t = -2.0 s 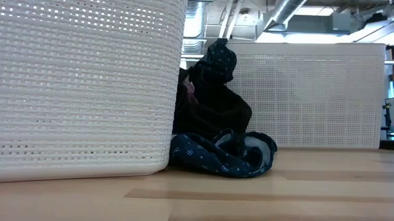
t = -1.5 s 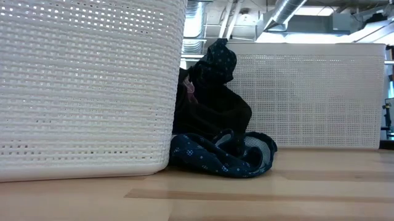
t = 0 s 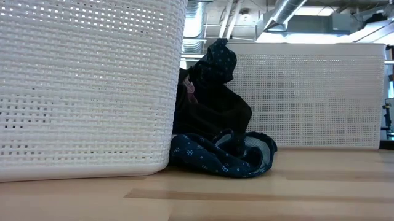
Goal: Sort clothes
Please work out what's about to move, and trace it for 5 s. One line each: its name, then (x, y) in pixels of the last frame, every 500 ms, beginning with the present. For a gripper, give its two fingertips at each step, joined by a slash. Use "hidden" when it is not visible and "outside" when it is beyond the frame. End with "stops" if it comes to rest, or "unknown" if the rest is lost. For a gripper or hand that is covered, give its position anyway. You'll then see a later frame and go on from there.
black garment: (172, 89) (172, 89) (172, 89) (172, 89) (172, 89) (172, 89) (172, 89) (172, 90) (173, 88) (176, 76) (176, 63)

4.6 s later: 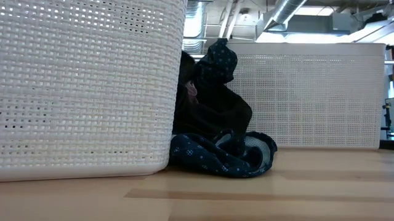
black garment: (206, 110) (206, 110) (206, 110) (206, 110) (206, 110) (206, 110) (207, 96) (212, 72) (220, 61) stops
black garment: (176, 74) (176, 61) (175, 47) (174, 37) hidden hidden hidden (214, 24) (251, 22) (270, 31) (266, 50)
pink garment: (187, 100) (187, 100) (186, 99) (186, 97) (186, 97) (186, 95) hidden (185, 109) stops

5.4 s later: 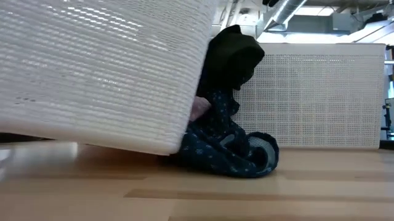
white woven laundry basket: (103, 72) (109, 85) (111, 90) stops
navy patterned shorts: (225, 131) (239, 132) (244, 132) stops
black garment: (225, 60) (231, 59) (243, 36) (253, 27) (249, 28) (247, 28) (250, 25) (276, 24) (293, 31) (278, 43) (271, 48)
right gripper: (264, 5)/(271, 7) outside outside outside outside outside outside outside outside (278, 22)/(282, 23) (278, 29)/(284, 30)

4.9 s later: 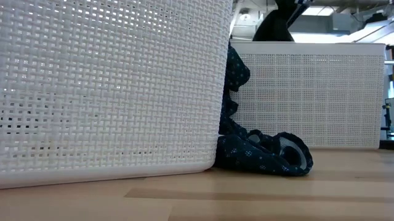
white woven laundry basket: (111, 90) (111, 90) (109, 90) (102, 89) stops
navy patterned shorts: (244, 132) (244, 132) (243, 133) (238, 131) (231, 122) (222, 111) (217, 96) (215, 78) (214, 60) (229, 40) (252, 25)
black garment: (274, 47) (261, 52) (259, 54) (259, 54) (259, 54) (259, 54) (259, 54) (259, 54) (259, 54) hidden hidden
pink garment: hidden hidden hidden (194, 115) hidden hidden hidden hidden (192, 144) stops
right gripper: (280, 28)/(284, 29) (273, 31)/(284, 30) (269, 27)/(280, 26) (269, 24)/(279, 24) (245, 13)/(258, 14) (221, 21)/(230, 22) outside outside outside outside outside

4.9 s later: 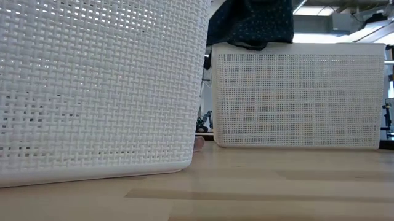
navy patterned shorts: (249, 23) (261, 32) (269, 39) (270, 44) (269, 46) (261, 46) hidden hidden hidden hidden hidden
right gripper: outside outside (295, 19)/(299, 20) (303, 48)/(309, 49) (295, 59)/(309, 60) (257, 54)/(273, 58) (236, 70)/(248, 73) (231, 75)/(240, 78) (241, 60)/(248, 63) (261, 24)/(268, 26) (264, 11)/(270, 12)

